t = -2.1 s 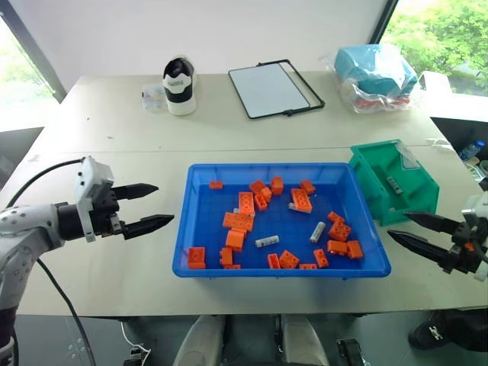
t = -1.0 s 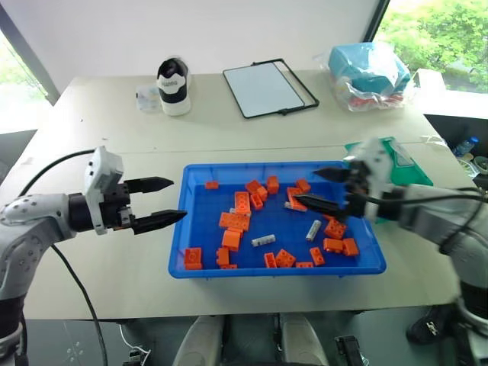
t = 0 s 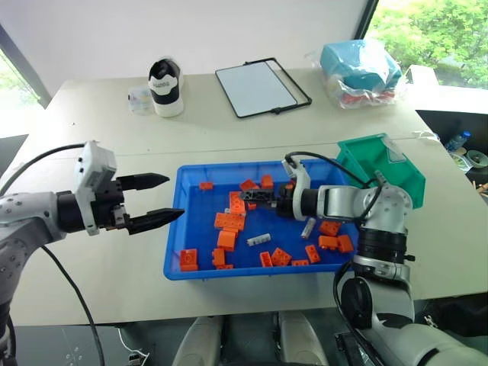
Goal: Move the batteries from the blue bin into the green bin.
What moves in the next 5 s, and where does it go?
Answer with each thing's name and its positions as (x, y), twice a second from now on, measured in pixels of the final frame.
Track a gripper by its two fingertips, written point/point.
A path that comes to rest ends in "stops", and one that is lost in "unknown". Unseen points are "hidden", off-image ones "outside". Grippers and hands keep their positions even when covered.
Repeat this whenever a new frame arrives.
long orange brick: (237, 203) (228, 203) (214, 199) (197, 194) stops
right gripper: (241, 194)/(239, 197) (229, 194)/(227, 196) (223, 194)/(221, 196) (224, 193)/(222, 199) (236, 185)/(233, 198) (234, 185)/(229, 204) (229, 201)/(225, 218) (229, 202)/(226, 212) (233, 199)/(230, 210) (232, 202)/(230, 213) (234, 205)/(232, 215)

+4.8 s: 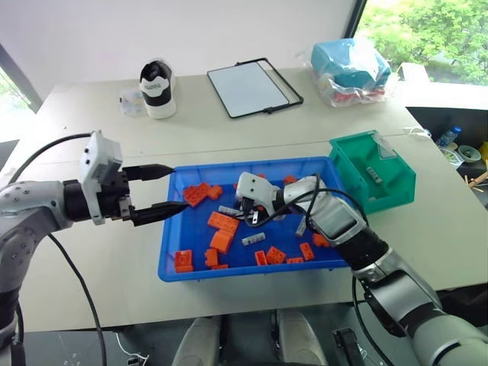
gray battery: (229, 211) (231, 208) hidden hidden hidden (375, 183) (377, 185) (376, 183) hidden hidden (382, 185)
gray battery: (253, 239) (255, 239) (256, 239) (257, 239) (258, 239) (257, 222) (353, 178) hidden hidden hidden (386, 197)
gray battery: (302, 226) (304, 226) (305, 226) (306, 227) (307, 227) (307, 227) (309, 227) (308, 227) (308, 227) (306, 227) (360, 160)
left gripper: (175, 170)/(190, 204) (176, 172)/(191, 204) (182, 178)/(194, 212) (188, 184)/(198, 219) (190, 190)/(199, 226) (189, 183)/(199, 219) (194, 178)/(203, 214) (198, 177)/(207, 212) (195, 178)/(206, 214) (190, 177)/(201, 212) (193, 174)/(204, 209)
right gripper: (233, 206)/(231, 216) (236, 204)/(233, 213) (255, 194)/(253, 212) (275, 184)/(273, 212) (255, 210)/(259, 242) (255, 214)/(252, 226) (352, 174)/(347, 182) (349, 155)/(339, 184) (313, 190)/(320, 222) (300, 221)/(304, 234) (356, 156)/(352, 164)

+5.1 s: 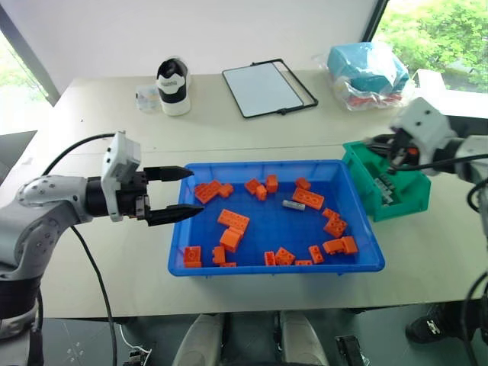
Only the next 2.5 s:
gray battery: (374, 143) (377, 197) hidden (380, 197) stops
gray battery: (294, 205) (287, 204) (290, 204) (297, 199) (353, 160) (384, 192)
left gripper: (194, 173)/(204, 208) (202, 166)/(210, 201) (198, 169)/(208, 204) (191, 167)/(203, 202) (193, 166)/(204, 201) (202, 166)/(213, 201)
right gripper: (370, 139)/(365, 146) (364, 127)/(345, 146) (290, 181)/(279, 201) (294, 193)/(288, 204) (346, 149)/(337, 157) (366, 148)/(344, 165)

